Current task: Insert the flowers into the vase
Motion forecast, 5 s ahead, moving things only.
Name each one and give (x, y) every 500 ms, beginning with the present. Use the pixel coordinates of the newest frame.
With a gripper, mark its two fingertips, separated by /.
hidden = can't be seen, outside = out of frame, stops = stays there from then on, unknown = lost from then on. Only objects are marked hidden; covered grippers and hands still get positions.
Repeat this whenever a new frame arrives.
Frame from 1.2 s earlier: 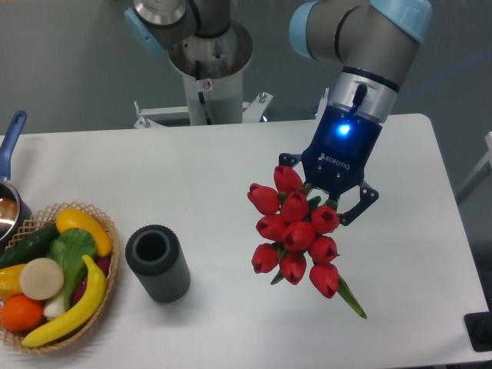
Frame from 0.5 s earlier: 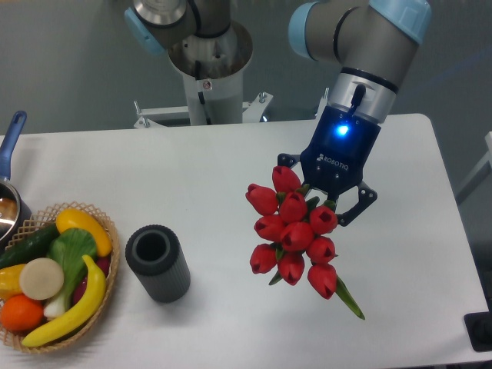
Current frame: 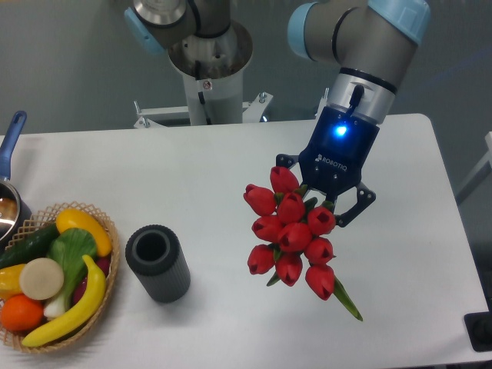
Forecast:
red tulip bouquet: (294, 235) (294, 235) (294, 236) (293, 236) (290, 237) (272, 236) (182, 226) (108, 194) (87, 197) (98, 214) (112, 228)
gripper: (310, 246)/(283, 233) (312, 246)/(285, 233) (312, 246)/(285, 233) (311, 246)/(284, 234) (311, 247)/(284, 234) (299, 249)/(272, 236) (196, 258)/(175, 237) (127, 229)/(110, 204) (94, 222)/(81, 197) (109, 237)/(96, 213) (121, 254)/(109, 231)

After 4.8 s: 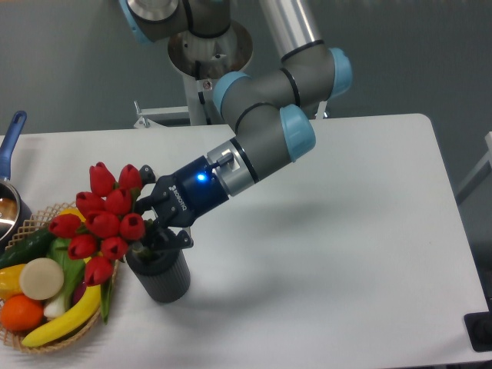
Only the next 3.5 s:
red tulip bouquet: (108, 226) (118, 231) (129, 233) (134, 238) (137, 241) stops
gripper: (121, 253)/(108, 229) (126, 254)/(114, 232) (138, 255)/(126, 233) (154, 266)/(130, 221) (175, 266)/(148, 224) (190, 259)/(162, 221) (295, 260)/(257, 232) (382, 203)/(337, 187)

